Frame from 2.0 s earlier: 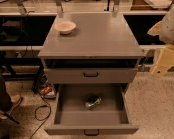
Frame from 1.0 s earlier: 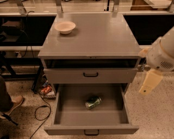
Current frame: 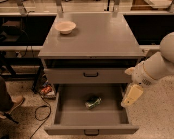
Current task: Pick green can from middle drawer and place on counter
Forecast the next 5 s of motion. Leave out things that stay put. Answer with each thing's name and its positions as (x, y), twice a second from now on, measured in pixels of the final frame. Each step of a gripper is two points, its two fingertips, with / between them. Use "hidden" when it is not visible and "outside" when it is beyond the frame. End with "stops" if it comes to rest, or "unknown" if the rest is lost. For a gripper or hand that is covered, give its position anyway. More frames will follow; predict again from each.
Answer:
green can: (93, 103) (93, 103) (93, 103) (93, 103) (93, 103) (93, 103) (93, 103) (93, 103) (92, 104) (91, 105) (90, 105)
robot gripper: (123, 106)/(125, 72) (117, 111)/(118, 80) (110, 117)/(112, 87) (102, 119)/(105, 93) (97, 119)/(101, 94) (93, 117)/(97, 93) (89, 115)/(93, 93) (90, 114)/(93, 93) (91, 113)/(94, 94) (91, 111)/(94, 97) (91, 109)/(94, 99)

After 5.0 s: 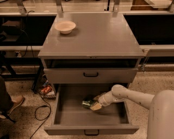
green can: (90, 105) (90, 103) (93, 101) (97, 99) (100, 98) (112, 91) (117, 89) (118, 81) (122, 66) (124, 53) (124, 52)
robot gripper: (91, 109)/(94, 99) (91, 108)/(94, 98) (95, 107)/(97, 97) (99, 106)/(100, 95) (102, 105)/(103, 94) (114, 99)/(116, 86) (118, 97)/(120, 84) (119, 89)/(122, 76) (123, 74)/(126, 60) (125, 61)/(128, 47) (125, 59)/(128, 46)

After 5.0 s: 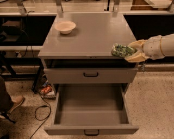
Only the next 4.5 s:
green can: (124, 52) (124, 44) (121, 39) (117, 37) (113, 34) (112, 35) (111, 36) (111, 38) stops
robot gripper: (125, 59)/(128, 46) (125, 51)/(128, 38) (122, 46)/(125, 35) (118, 42)/(121, 33) (114, 39)/(117, 31) (113, 39)/(116, 31) (111, 40)/(115, 31) (113, 44)/(120, 29) (123, 45)/(130, 30) (129, 46)/(137, 30)

